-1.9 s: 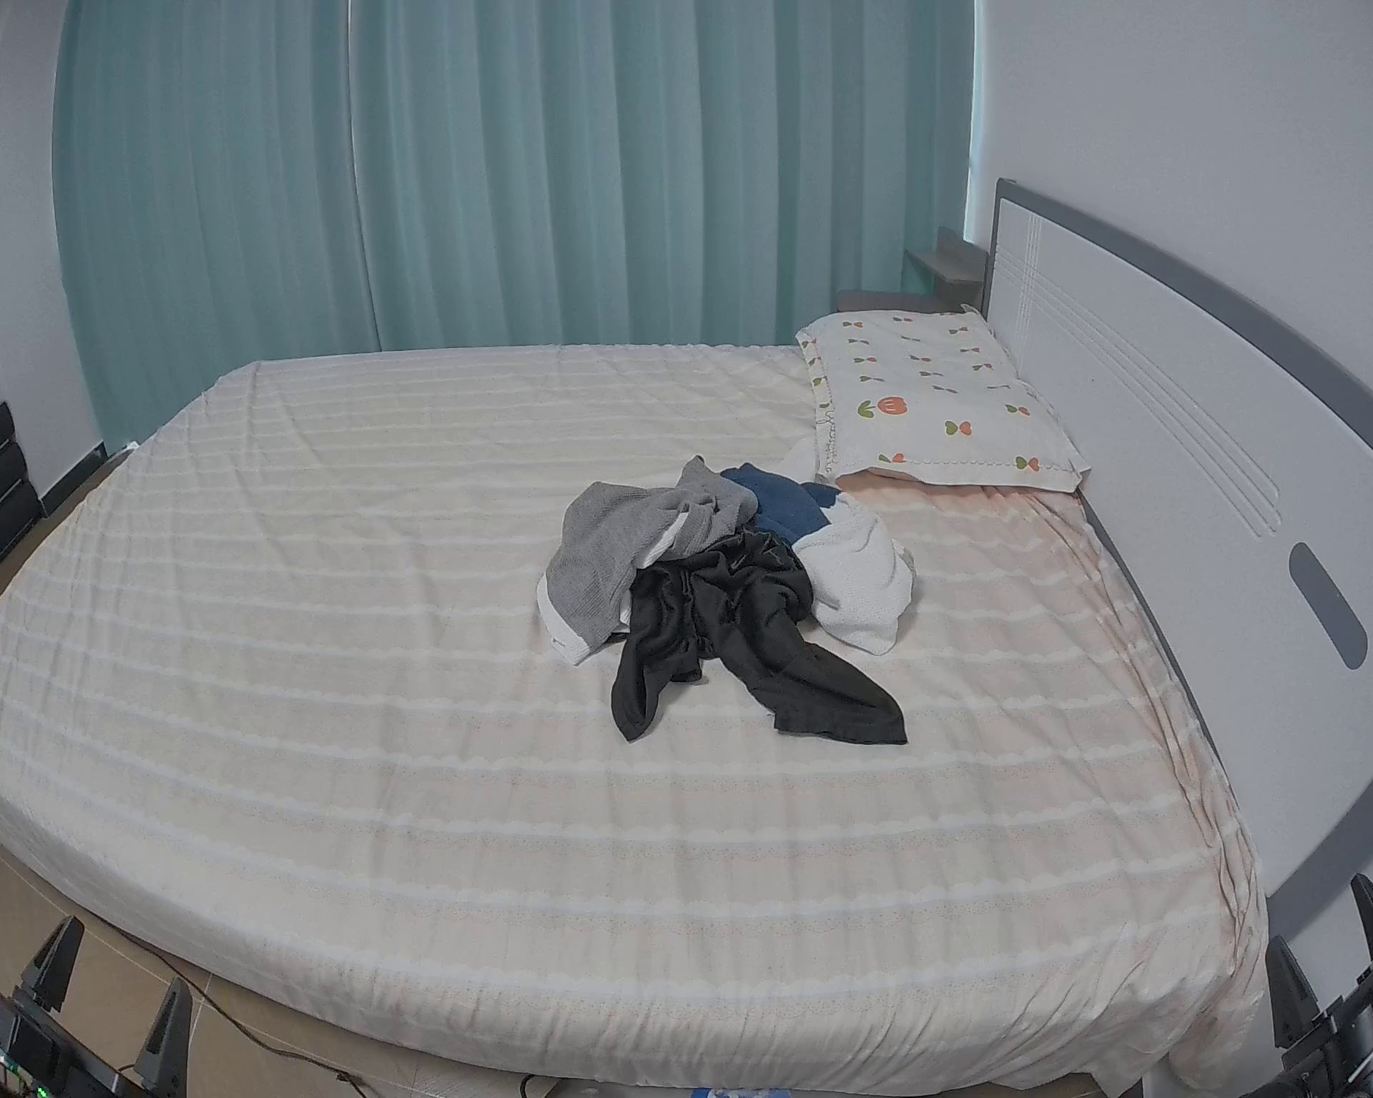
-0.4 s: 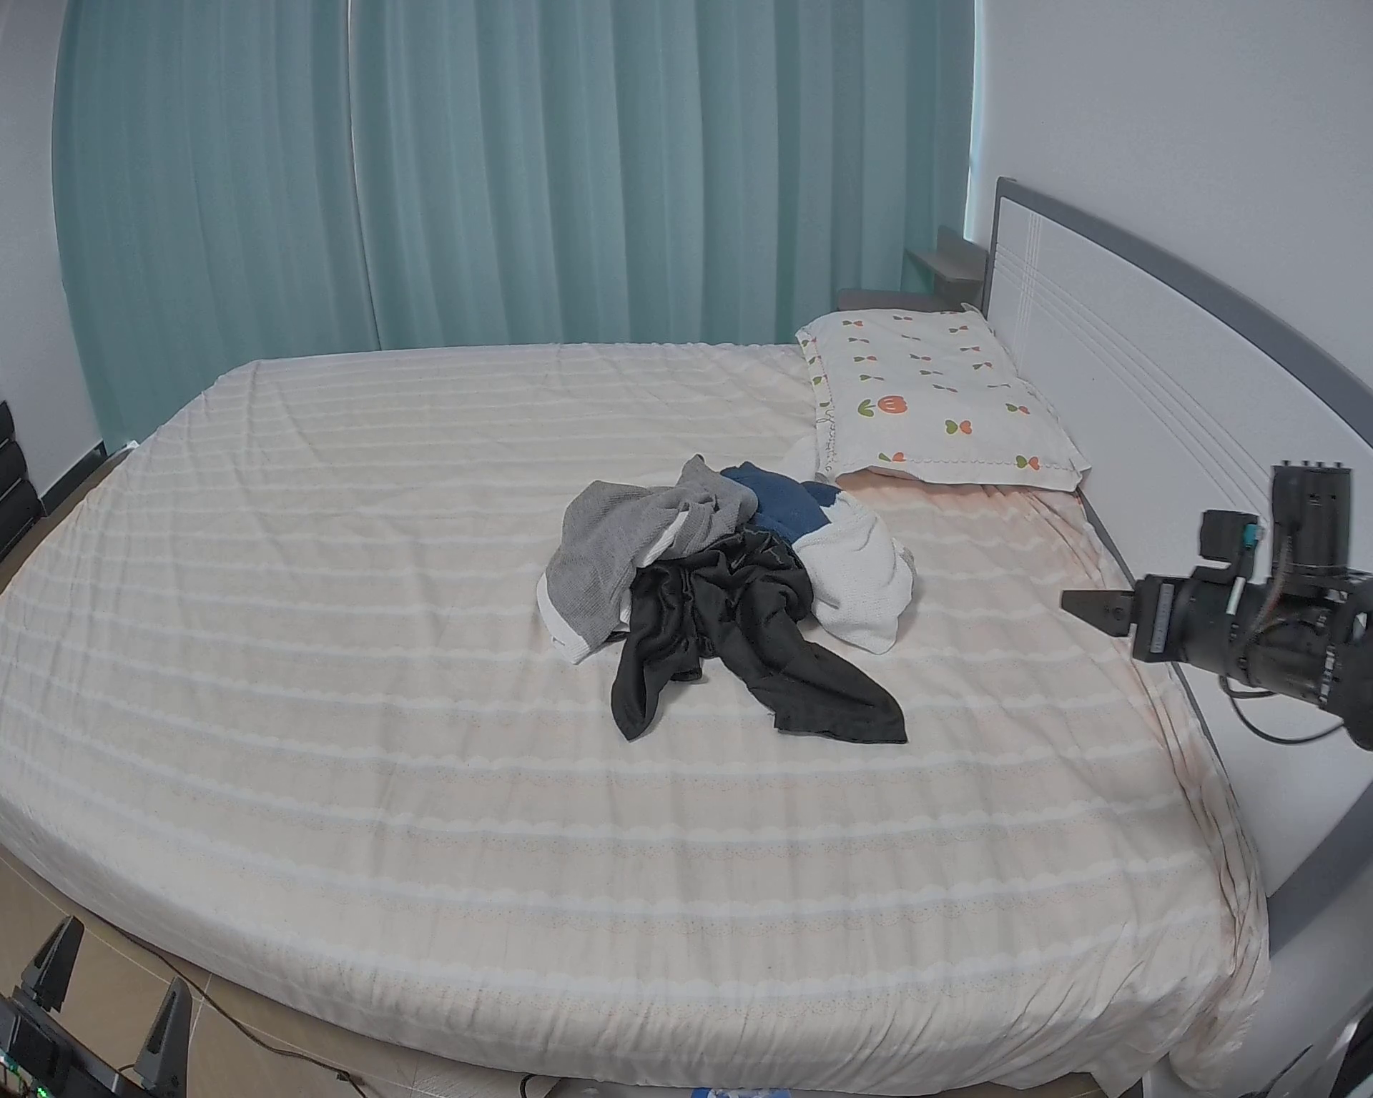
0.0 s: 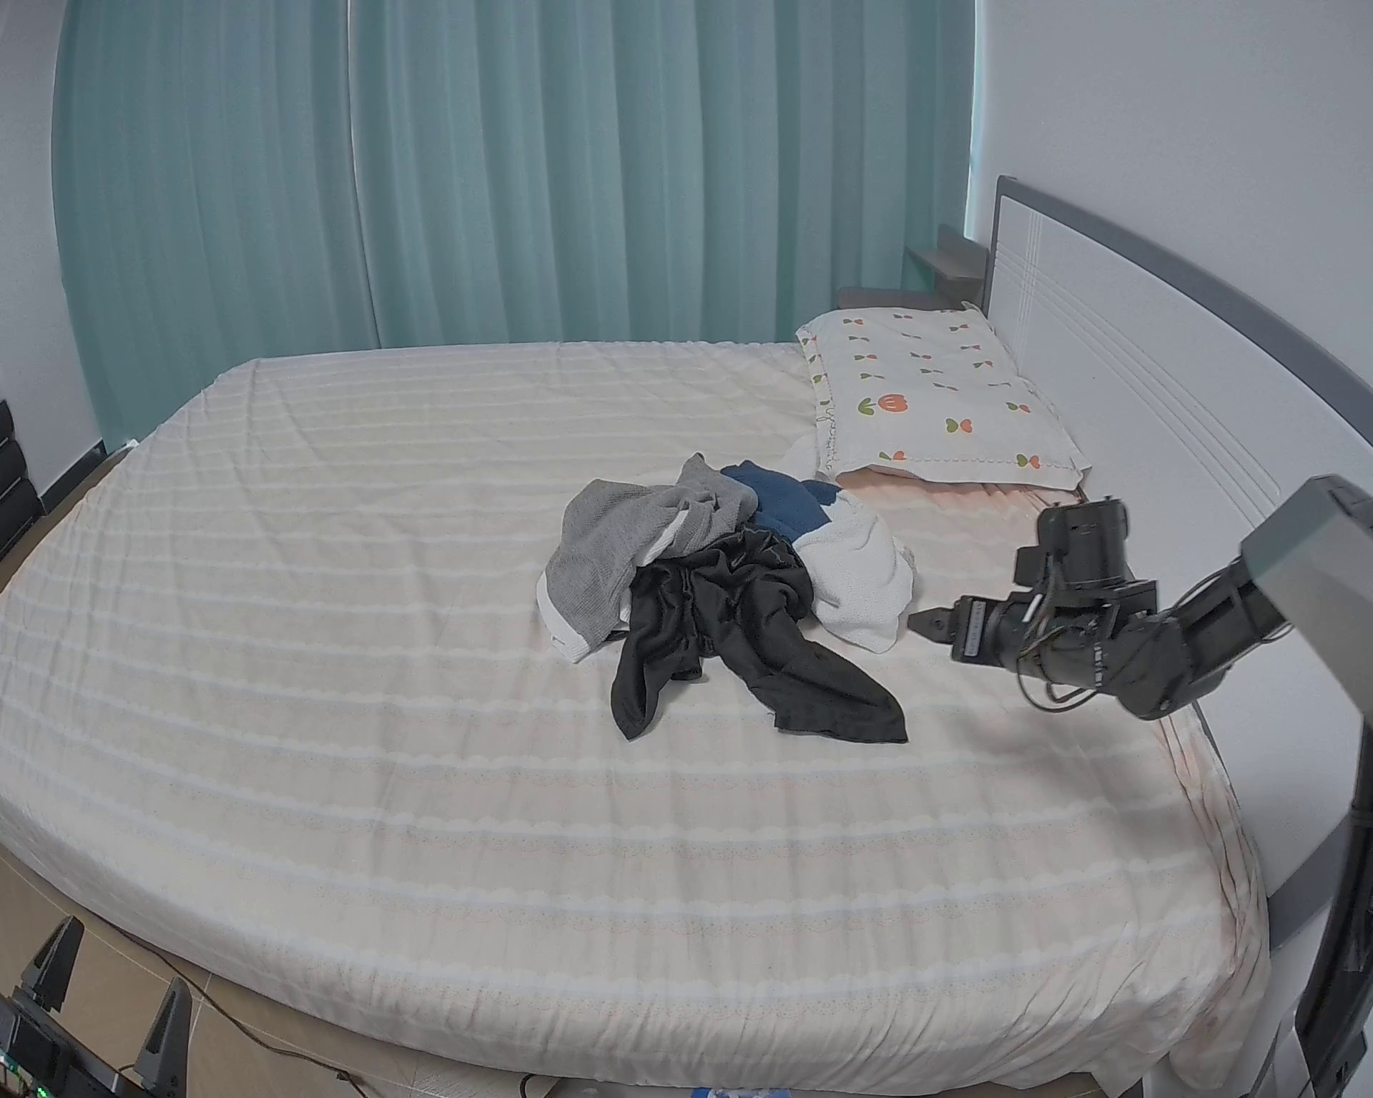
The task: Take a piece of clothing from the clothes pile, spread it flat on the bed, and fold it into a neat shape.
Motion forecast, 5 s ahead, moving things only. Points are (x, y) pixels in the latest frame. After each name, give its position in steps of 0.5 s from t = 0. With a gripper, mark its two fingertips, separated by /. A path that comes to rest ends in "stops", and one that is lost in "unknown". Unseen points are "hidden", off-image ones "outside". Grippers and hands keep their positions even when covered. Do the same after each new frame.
black T-shirt: (747, 643) (747, 643) (747, 643) (746, 643) (743, 643) (744, 643) (752, 649) (769, 660) (790, 684) (826, 729) (854, 742)
robot's left gripper: (78, 920)/(178, 980) (78, 920)/(178, 980) (78, 920)/(178, 980) (78, 920)/(178, 980) (78, 920)/(178, 980) (77, 918)/(179, 980) (25, 840)/(116, 912) (170, 766)/(269, 835) (375, 746)/(487, 785) (564, 742)/(675, 766) (609, 752)/(714, 771)
robot's right gripper: (916, 617)/(1000, 630) (831, 681)/(912, 693) (824, 693)/(902, 708) (822, 696)/(901, 711) (840, 707)/(844, 708) (856, 690)/(862, 692) (900, 681)/(905, 682) (941, 641)/(946, 642) (960, 621)/(965, 622) (988, 624)/(993, 624) (1032, 584)/(1035, 584)

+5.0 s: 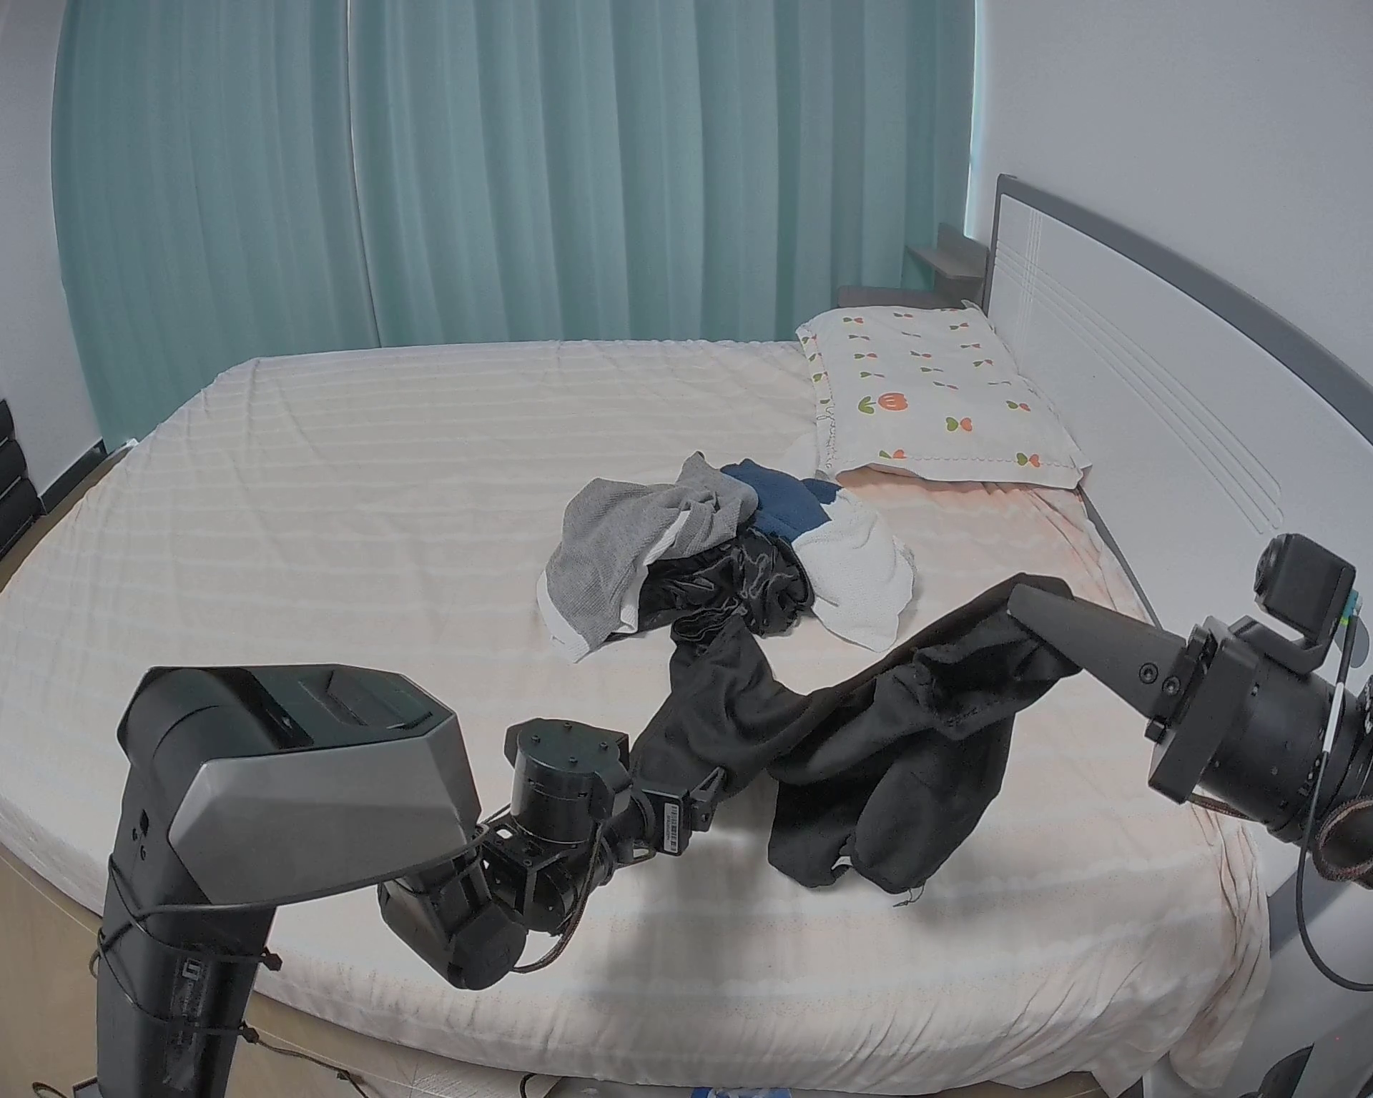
black T-shirt: (854, 742) (852, 723) (839, 716) (862, 678) (855, 698) (847, 718) (822, 713) (783, 725) (775, 777) (777, 802) (772, 772)
robot's left gripper: (609, 752)/(714, 771) (598, 790)/(703, 811) (606, 796)/(711, 819) (624, 782)/(727, 799) (647, 774)/(698, 776) (629, 736)/(636, 735) (561, 647)/(567, 643) (505, 618)/(511, 613) (523, 687)/(530, 683) (521, 711)/(528, 707) (527, 719)/(534, 716)
robot's right gripper: (1032, 584)/(1035, 584) (994, 519)/(998, 520) (960, 505)/(964, 506) (968, 414)/(972, 417) (978, 422)/(982, 425) (975, 476)/(979, 478) (944, 518)/(949, 521) (952, 469)/(956, 472) (956, 592)/(961, 594) (984, 623)/(988, 626) (984, 631)/(989, 633)

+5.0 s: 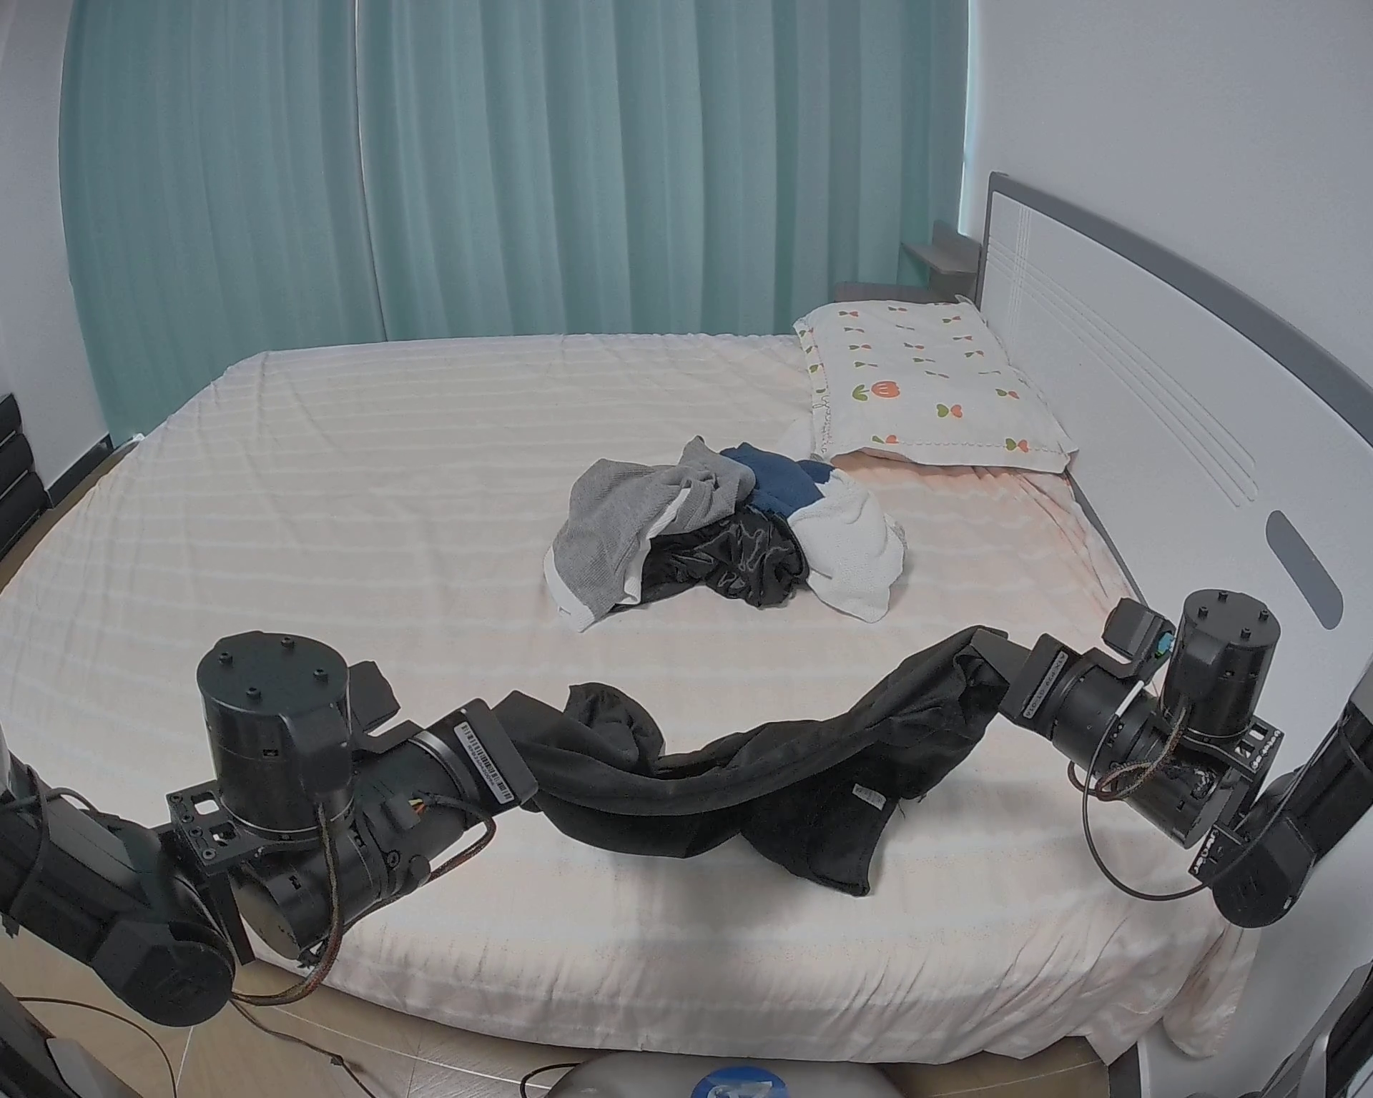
black T-shirt: (772, 772) (769, 763) (765, 753) (771, 751) (792, 755) (814, 762) (830, 766) (832, 769) (836, 773) stops
robot's left gripper: (527, 719)/(534, 716) (531, 727)/(537, 724) (530, 733)/(536, 730) (520, 724)/(527, 721) (511, 714)/(518, 711) (498, 704)/(505, 700) (485, 698)/(491, 694) (485, 699)/(492, 696) (487, 703)/(494, 699) (491, 709)/(497, 706) (502, 718)/(509, 715)
robot's right gripper: (984, 631)/(989, 633) (982, 639)/(986, 642) (980, 642)/(984, 645) (977, 644)/(982, 646) (980, 642)/(985, 644) (1003, 606)/(1007, 609) (1004, 591)/(1008, 593) (1002, 594)/(1006, 597) (1001, 594)/(1005, 597) (1000, 595)/(1005, 597) (1001, 608)/(1005, 610)

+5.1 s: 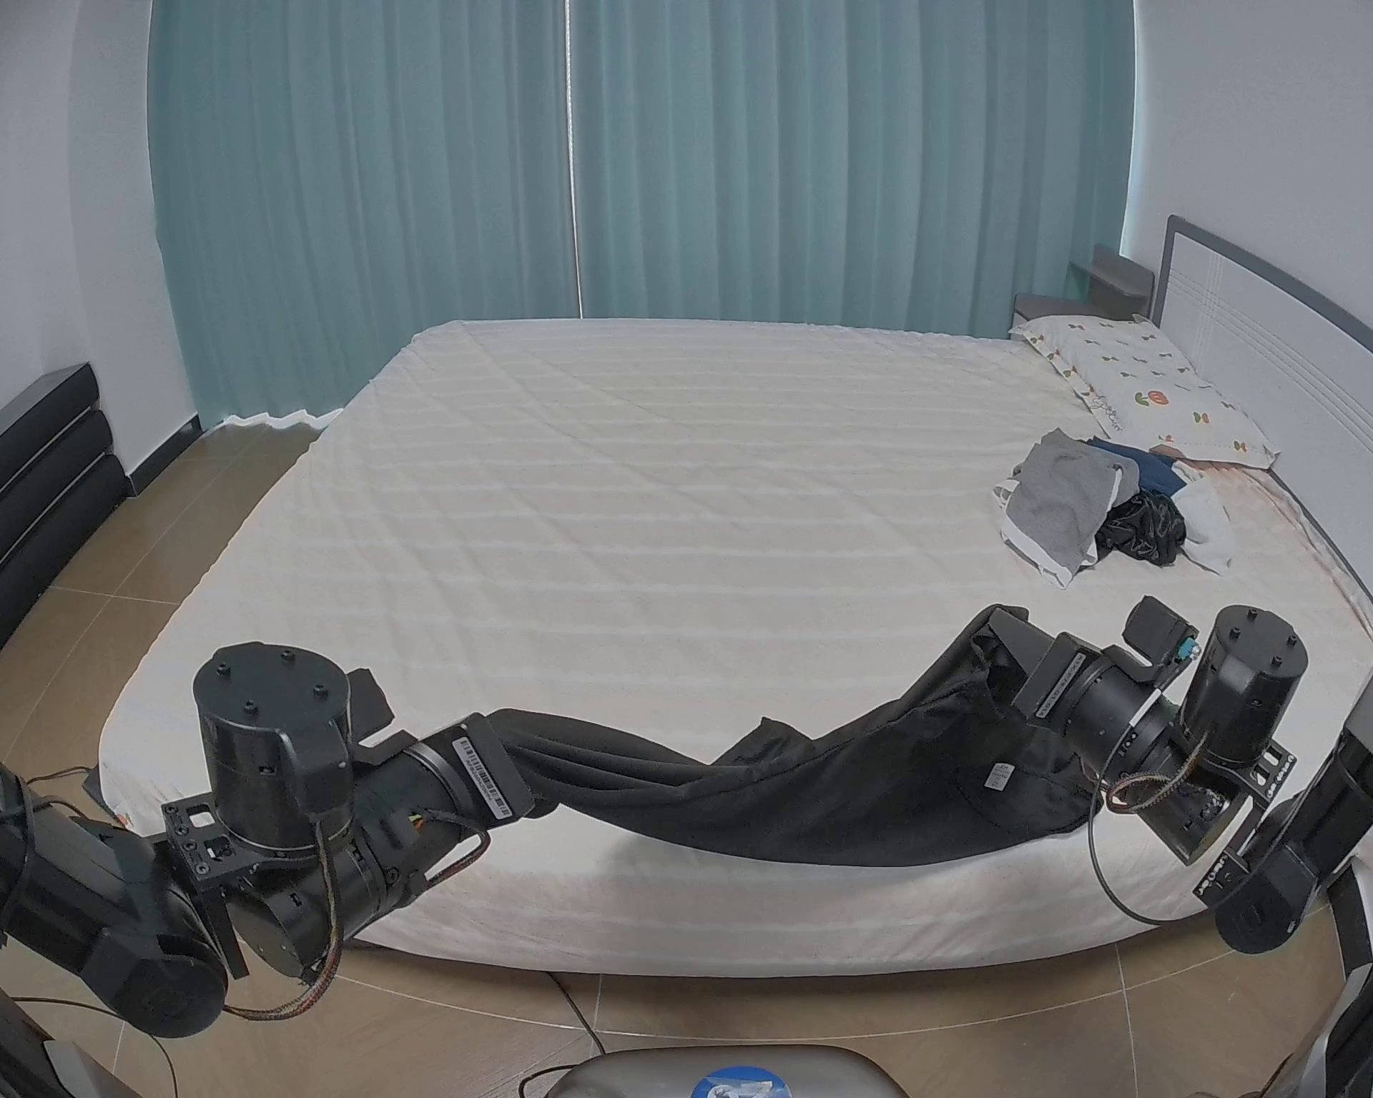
black T-shirt: (837, 781) (841, 755) (779, 598) (774, 588) (768, 617) (761, 673) (754, 729) (750, 784) (749, 799) stops
robot's left gripper: (511, 725)/(518, 722) (496, 680)/(504, 676) (426, 489)/(432, 483) (448, 433)/(453, 425) (494, 488)/(499, 482) (521, 501)/(525, 496) (535, 546)/(539, 542) (515, 639)/(570, 567) (462, 673)/(520, 609) (459, 728)/(520, 661) (436, 830)/(502, 757)
robot's right gripper: (1003, 611)/(1007, 613) (1060, 534)/(1064, 537) (1160, 259)/(1163, 265) (1140, 218)/(1144, 223) (1084, 277)/(1088, 282) (1040, 377)/(1044, 381) (1012, 456)/(1016, 459) (955, 518)/(1021, 559) (979, 590)/(1046, 621) (972, 668)/(1039, 704) (987, 773)/(1057, 814)

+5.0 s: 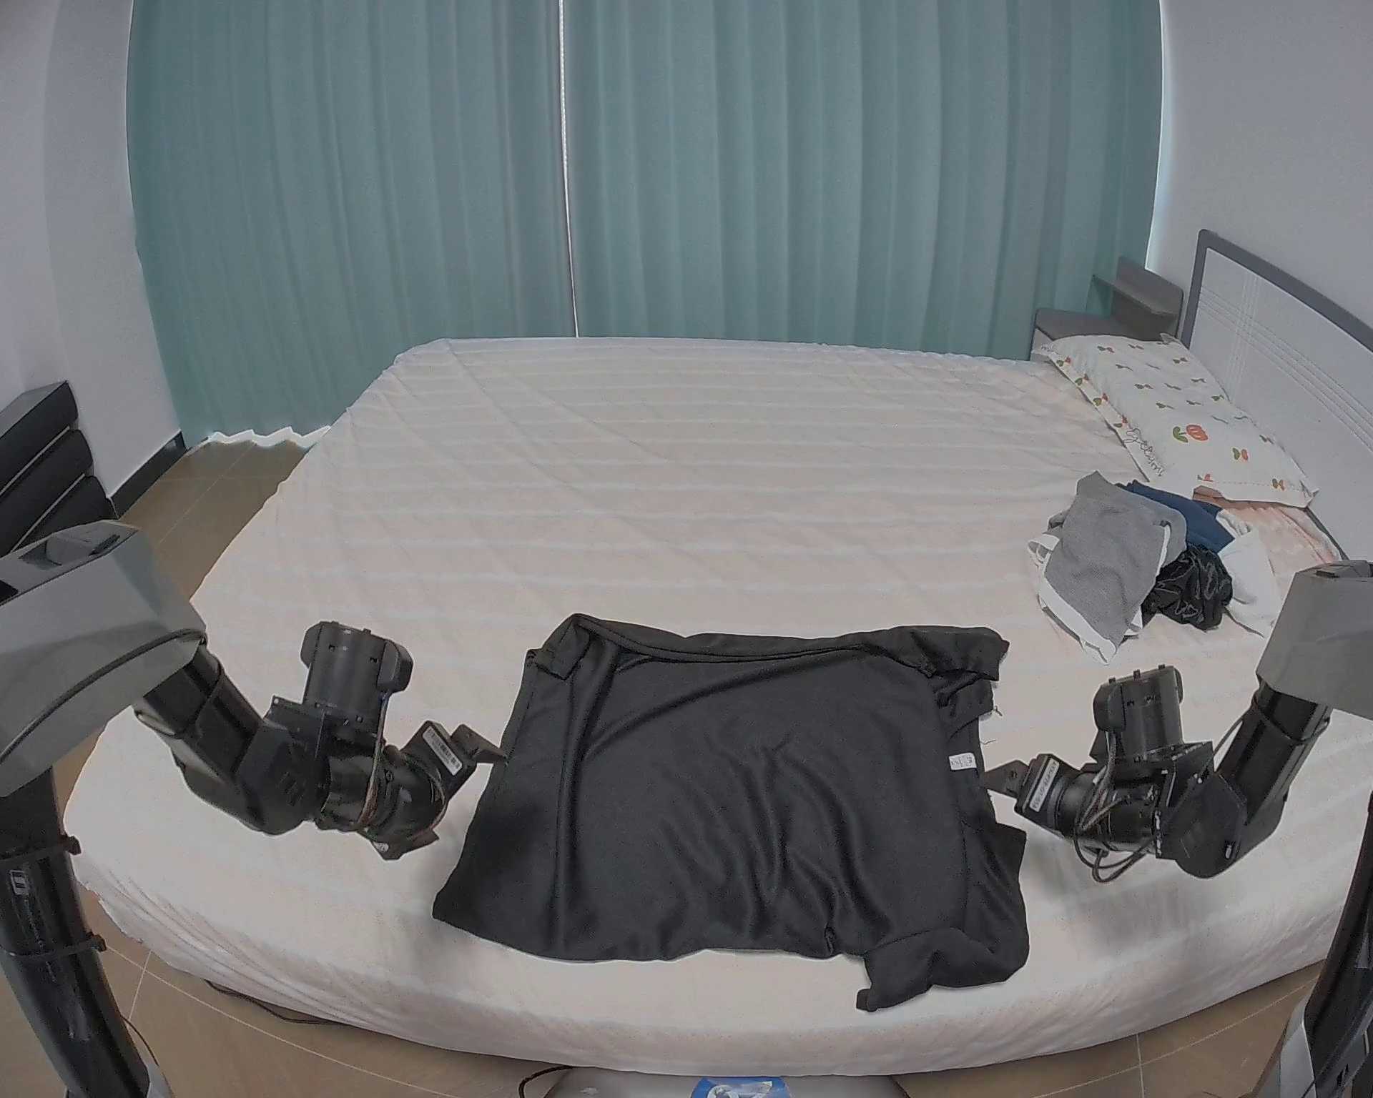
black T-shirt: (749, 800) (749, 794) (744, 770) (744, 770) (744, 770) (744, 770) (745, 771) (748, 772) (753, 774) (759, 779) (764, 798)
robot's left gripper: (436, 830)/(502, 757) (438, 865)/(505, 792) (430, 865)/(500, 803) (441, 873)/(514, 818) (460, 865)/(474, 856) (452, 861)/(457, 859) (449, 867)/(454, 864) (444, 872)/(449, 869) (424, 917)/(429, 915) (410, 925)/(416, 924) (386, 936)/(392, 935)
robot's right gripper: (987, 773)/(1057, 814) (998, 833)/(1073, 864) (999, 839)/(1074, 869) (1000, 827)/(1074, 854) (991, 823)/(1068, 846) (973, 844)/(1049, 864) (1003, 856)/(1006, 857) (1042, 815)/(1046, 817) (1087, 779)/(1090, 781) (1113, 783)/(1117, 784) (1133, 825)/(1137, 825)

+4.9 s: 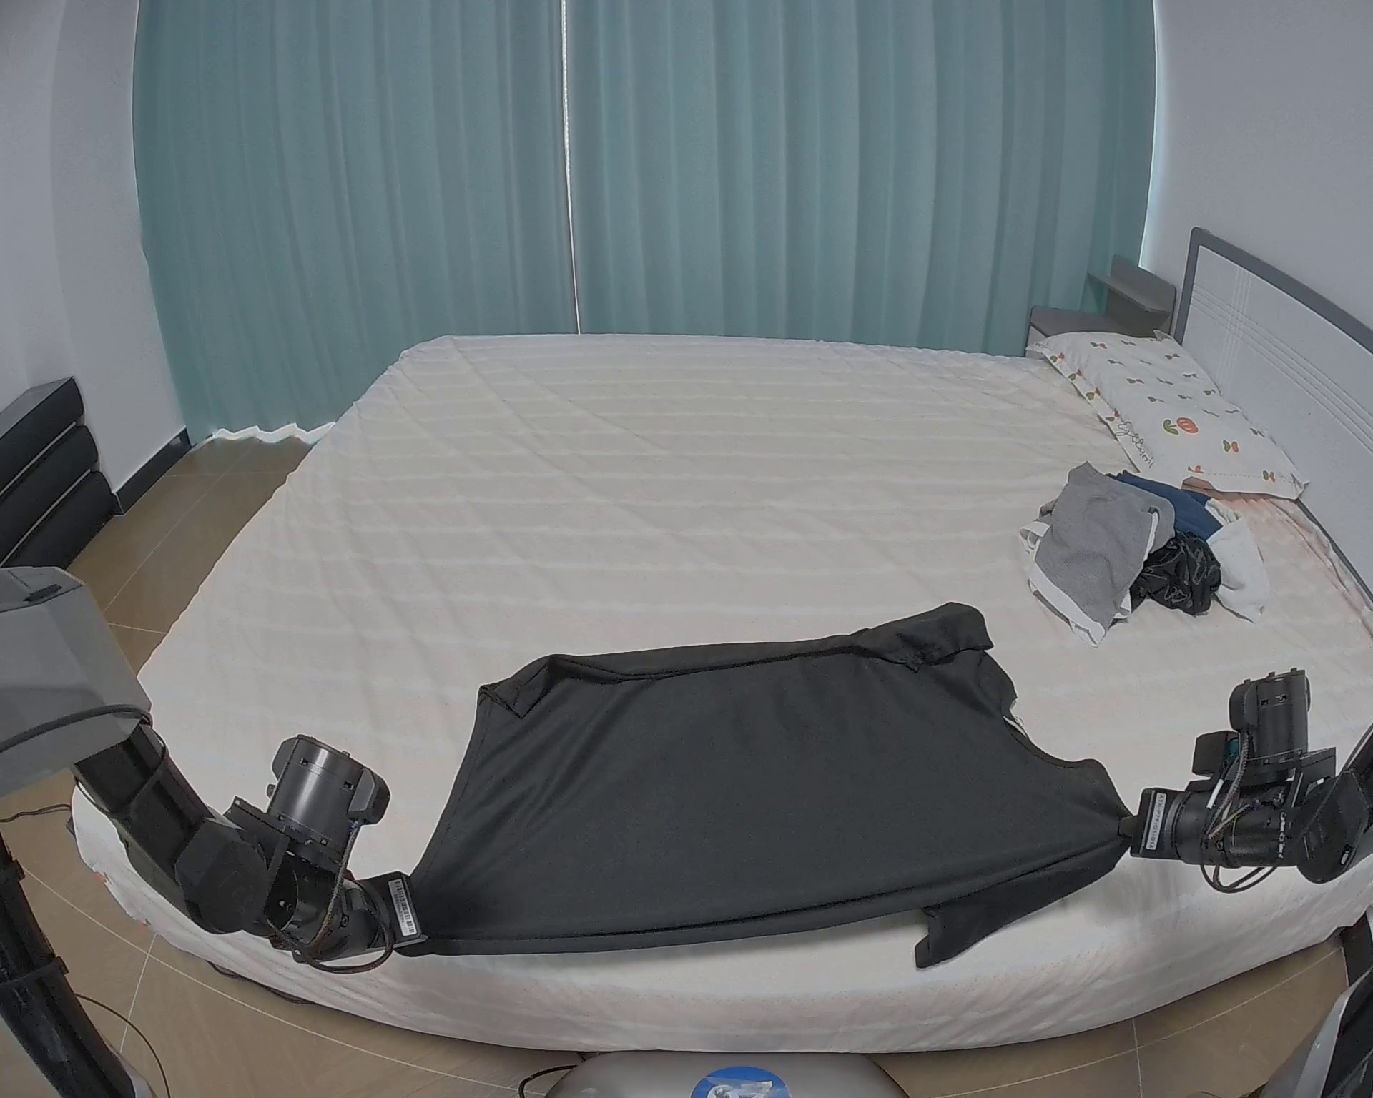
black T-shirt: (764, 794) (766, 815) (759, 836) (759, 841) (762, 892) (762, 892) (762, 892) (757, 888) (750, 881) stops
robot's left gripper: (391, 929)/(397, 927) (385, 947)/(392, 946) (365, 925)/(463, 902) (381, 882)/(471, 841) (405, 836)/(480, 774) (453, 769)/(522, 708) (464, 764)/(530, 706) (485, 739)/(494, 731) (460, 689)/(463, 686) (452, 671)/(455, 668) (458, 685)/(461, 682)
robot's right gripper: (1129, 818)/(1133, 818) (1138, 853)/(1142, 853) (1087, 824)/(1161, 833) (1078, 811)/(1151, 823) (1070, 816)/(1144, 827) (1063, 823)/(1138, 833) (1053, 838)/(1131, 844) (1049, 842)/(1127, 847) (1044, 845)/(1123, 849) (1033, 828)/(1110, 838) (1027, 737)/(1095, 772)

